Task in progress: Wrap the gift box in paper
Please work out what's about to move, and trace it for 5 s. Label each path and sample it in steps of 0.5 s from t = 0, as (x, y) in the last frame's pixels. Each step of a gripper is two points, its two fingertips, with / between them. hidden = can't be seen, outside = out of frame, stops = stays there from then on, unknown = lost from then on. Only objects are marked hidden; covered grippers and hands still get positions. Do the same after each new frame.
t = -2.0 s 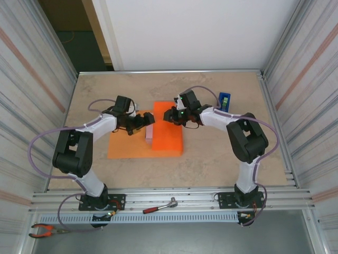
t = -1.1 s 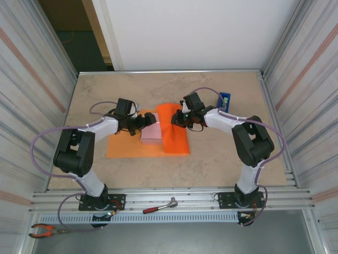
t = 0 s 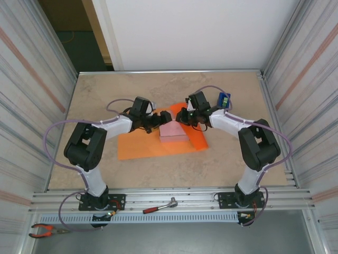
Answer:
orange wrapping paper: (161, 132) (168, 132) (173, 132) (175, 131) stops
robot's right gripper: (178, 117)/(179, 118) (190, 111)/(201, 116) (210, 125)/(222, 131) (221, 133)/(231, 140) (217, 133)/(227, 140) (223, 120)/(234, 127) (219, 121)/(229, 128) (220, 120)/(230, 127) (217, 119)/(226, 125) (218, 123)/(226, 128) (222, 126)/(223, 127)

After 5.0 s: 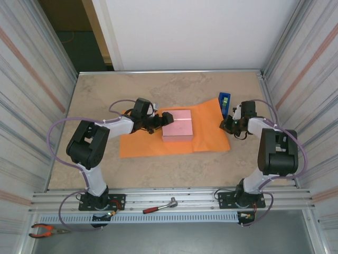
orange wrapping paper: (175, 130) (166, 130) (162, 131) (162, 131) (162, 131) (161, 131) (158, 130) (157, 130) (157, 130) stops
robot's left gripper: (163, 126)/(174, 120) (163, 126)/(174, 120) (163, 115)/(173, 109) (181, 110)/(190, 105) (185, 110)/(192, 106) (186, 105)/(186, 105) (178, 107)/(179, 107) (170, 103)/(171, 103) (163, 108)/(170, 105) (158, 121)/(168, 116) (164, 122)/(172, 119)
robot's right gripper: (222, 126)/(223, 126) (207, 116)/(207, 116) (196, 117)/(196, 117) (194, 117)/(194, 117) (193, 117)/(193, 117) (193, 109)/(201, 112) (189, 113)/(191, 114) (183, 117)/(185, 117) (178, 123)/(179, 124) (177, 124)/(177, 124) (177, 126)/(178, 126)

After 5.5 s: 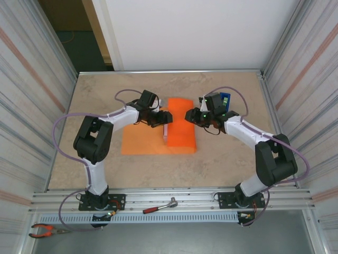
robot's left gripper: (165, 123)/(173, 121) (167, 125)/(174, 123) (167, 125)/(173, 123) (168, 125)/(173, 124) (168, 125)/(173, 124) (167, 124)/(173, 123) (132, 128)/(140, 123) (124, 137)/(132, 131) (123, 140)/(132, 134) (135, 132)/(146, 128) (133, 114)/(143, 111)
robot's right gripper: (187, 115)/(192, 117) (185, 119)/(190, 121) (182, 111)/(182, 111) (184, 116)/(184, 116) (189, 113)/(190, 113) (187, 115)/(187, 115) stops

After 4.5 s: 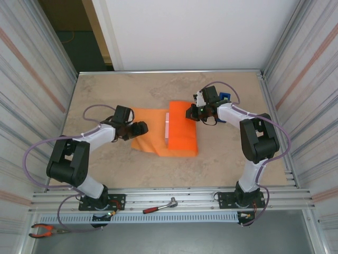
orange wrapping paper: (165, 130) (162, 129) (162, 129) (163, 129) (170, 128) (175, 127) (176, 128) (173, 128) (173, 128) (178, 127) (180, 127)
robot's left gripper: (135, 132)/(146, 128) (133, 115)/(143, 111) (131, 127)/(136, 124) (131, 131)/(131, 131) (143, 126)/(143, 126) (163, 120)/(163, 120) (166, 124)/(167, 124) (152, 135)/(155, 134) (152, 134)/(152, 134) (173, 125)/(173, 125) (188, 129)/(188, 129)

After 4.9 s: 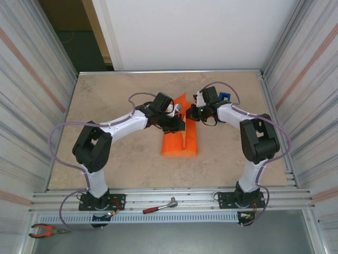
robot's left gripper: (187, 129)/(187, 129) (191, 131)/(191, 131) (192, 131)/(192, 131) (192, 130)/(192, 130) (192, 130)/(192, 130) (192, 130)/(192, 130) (191, 129)/(195, 127) (180, 118)/(187, 114) (163, 120)/(171, 116) (162, 129)/(171, 126) (164, 130)/(173, 127)
robot's right gripper: (187, 115)/(187, 115) (186, 115)/(187, 115) (186, 114)/(186, 115) (189, 112)/(192, 114) (192, 104)/(204, 110) (188, 112)/(201, 117) (191, 113)/(197, 116) (192, 113)/(196, 115) (190, 114)/(194, 115) stops

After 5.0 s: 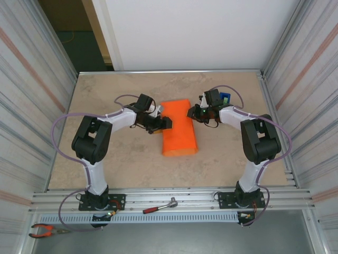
robot's right gripper: (189, 114)/(192, 115) (188, 113)/(192, 115) (202, 103)/(210, 108) (233, 104)/(236, 110) (227, 108)/(229, 111) (226, 108)/(228, 110) (226, 107)/(226, 107) (226, 106)/(227, 106) (227, 104)/(229, 108) (225, 106)/(228, 110) (224, 106)/(226, 109)

